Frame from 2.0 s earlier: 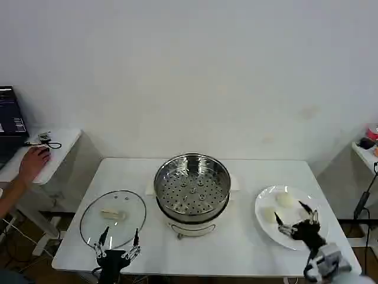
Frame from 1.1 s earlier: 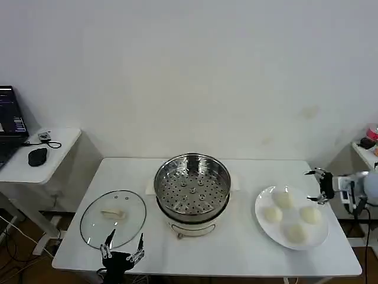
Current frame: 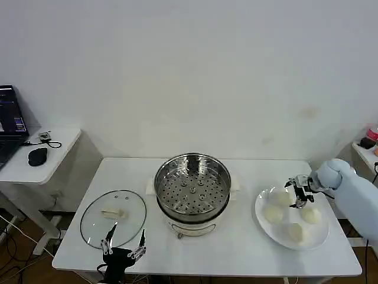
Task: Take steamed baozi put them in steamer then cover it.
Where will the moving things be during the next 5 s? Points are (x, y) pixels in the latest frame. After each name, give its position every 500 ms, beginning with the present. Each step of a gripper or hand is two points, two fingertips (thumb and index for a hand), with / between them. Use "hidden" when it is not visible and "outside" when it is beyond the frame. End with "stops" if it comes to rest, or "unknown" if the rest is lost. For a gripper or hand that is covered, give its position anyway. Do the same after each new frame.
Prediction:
white baozi: (284, 199) (283, 199) (285, 196) (273, 160) (226, 148) (199, 163) (192, 170) stops
robot's left gripper: (120, 223)/(144, 227) (120, 223)/(145, 227) (121, 223)/(146, 227) (120, 221)/(145, 225) (117, 219)/(142, 224) (116, 219)/(140, 224) (115, 220)/(140, 224) (116, 221)/(141, 225) (120, 220)/(144, 225) (127, 216)/(151, 222) (131, 220)/(155, 226)
robot's right gripper: (287, 209)/(283, 192) (286, 208)/(283, 194) (288, 199)/(284, 186) (265, 158)/(261, 144) (213, 158)/(205, 145) (200, 176)/(188, 166) (197, 178)/(185, 171) (200, 176)/(184, 167) (214, 160)/(199, 147) (266, 169)/(255, 151) (279, 207)/(272, 188)

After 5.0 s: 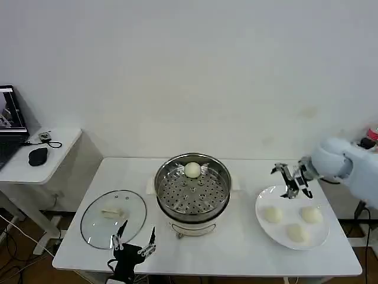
white baozi: (272, 214) (272, 214) (272, 214) (270, 212) (254, 197) (231, 174) (202, 165) (181, 176) (174, 183) stops
robot's left gripper: (131, 220)/(155, 226) (130, 222)/(154, 227) (128, 222)/(151, 228) (127, 223)/(151, 228) (124, 223)/(148, 228) (113, 219)/(138, 222) (105, 220)/(129, 220) (101, 216)/(125, 216) (102, 216)/(126, 216) (105, 218)/(129, 218) (109, 217)/(132, 218)
robot's right gripper: (279, 207)/(272, 188) (283, 222)/(277, 204) (276, 225)/(271, 207) (271, 221)/(268, 208) (270, 196)/(267, 183) (231, 168)/(228, 152) (194, 177)/(191, 162) (177, 189)/(175, 174) (173, 194)/(171, 179) (177, 187)/(175, 168) (231, 180)/(228, 160)

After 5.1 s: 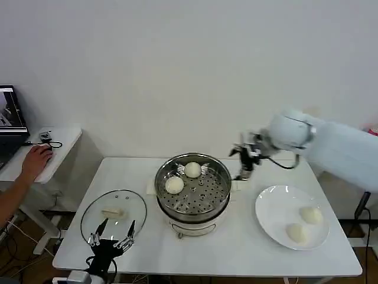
white baozi: (297, 233) (297, 233) (297, 233) (298, 233) (298, 232) (294, 212) (264, 173) (223, 173) (200, 189) (190, 199) (189, 202)
robot's left gripper: (110, 217)/(134, 218) (113, 219)/(136, 221) (113, 221)/(136, 223) (112, 221)/(135, 223) (111, 220)/(134, 223) (109, 218)/(132, 220) (109, 215)/(133, 217) (105, 213)/(129, 215) (102, 216)/(126, 217) stops
robot's right gripper: (245, 184)/(242, 163) (292, 217)/(287, 196) (304, 239)/(298, 218) (302, 244)/(296, 224) (299, 243)/(296, 228) (293, 220)/(290, 206) (258, 175)/(254, 160) (219, 185)/(211, 171) (200, 201)/(189, 189) (195, 209)/(183, 199) (199, 212)/(181, 200)

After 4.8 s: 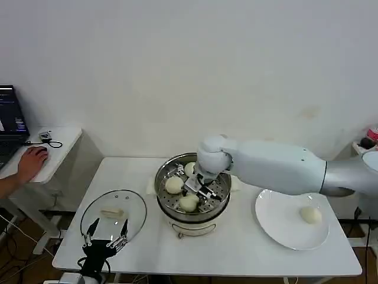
white baozi: (311, 215) (311, 215) (311, 215) (311, 215) (311, 215) (311, 215) (310, 213) (310, 204) (274, 184) (229, 162) (205, 173)
human hand: (27, 153)/(37, 147) (27, 153)/(38, 147) (28, 152)/(39, 146) (30, 152)/(40, 146) (32, 152)/(43, 146) (31, 152)/(42, 146) (33, 153)/(45, 147) (31, 152)/(42, 146) stops
robot's left gripper: (101, 216)/(126, 217) (103, 216)/(128, 217) (106, 214)/(131, 216) (109, 215)/(133, 218) (109, 217)/(133, 219) (109, 218)/(132, 220) (109, 218)/(132, 221) (109, 218)/(132, 220) (111, 216)/(135, 219) (110, 213)/(134, 216) (107, 211)/(131, 213)
robot's right gripper: (197, 212)/(182, 201) (200, 201)/(184, 187) (239, 174)/(229, 155) (290, 196)/(284, 177) (313, 216)/(310, 197) (312, 226)/(309, 208) (307, 224)/(306, 209) (308, 215)/(306, 200) (274, 183)/(272, 167) (222, 174)/(219, 156) (202, 187)/(200, 171)

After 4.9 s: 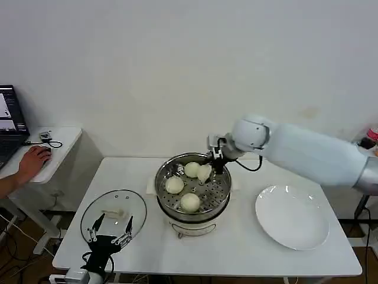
white baozi: (205, 172) (206, 178) (208, 182) stops
human hand: (30, 152)/(41, 146) (30, 152)/(41, 146) (30, 152)/(41, 146) (29, 152)/(40, 146) (29, 152)/(40, 146) (30, 152)/(40, 146) (30, 152)/(40, 146) (30, 152)/(40, 146) (22, 151)/(32, 144) outside outside
robot's left gripper: (107, 212)/(131, 214) (107, 212)/(131, 214) (107, 213)/(131, 215) (107, 213)/(131, 215) (110, 213)/(134, 215) (108, 212)/(132, 214) (108, 209)/(130, 217) (111, 208)/(124, 221) (105, 204)/(112, 217) (106, 200)/(111, 214) (109, 197)/(113, 211)
robot's right gripper: (202, 185)/(200, 169) (203, 189)/(202, 174) (206, 194)/(204, 176) (206, 188)/(204, 170) (201, 176)/(203, 156) (204, 149)/(217, 130) (269, 153)/(293, 143) (312, 178)/(340, 174) (328, 190)/(359, 188) (333, 194)/(365, 193) (335, 197)/(367, 196)

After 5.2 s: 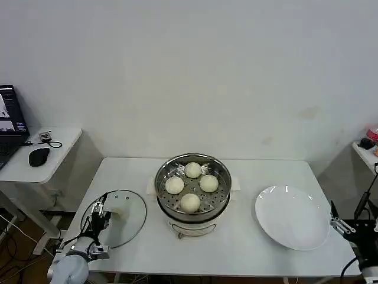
round glass lid: (113, 219) (113, 218) (110, 215) (105, 205) (115, 188) (138, 180) (168, 179) (186, 179) (193, 182) stops
robot's left gripper: (111, 195)/(115, 209) (115, 201)/(115, 201) (115, 200)/(115, 200) (103, 187)/(103, 187) (106, 164)/(106, 164) (138, 160)/(138, 160) (172, 157)/(172, 157) (190, 158)/(190, 158) (196, 162)/(196, 162) (199, 164)/(199, 164) (200, 164)/(200, 164)
robot's right gripper: (335, 198)/(367, 197) (336, 199)/(369, 198) (336, 197)/(369, 196) (326, 200)/(356, 198) (300, 204)/(326, 201) (289, 208)/(313, 204) (284, 210)/(309, 205) (279, 213)/(303, 208) (278, 215)/(302, 209) (276, 216)/(299, 210) (275, 216)/(298, 211)

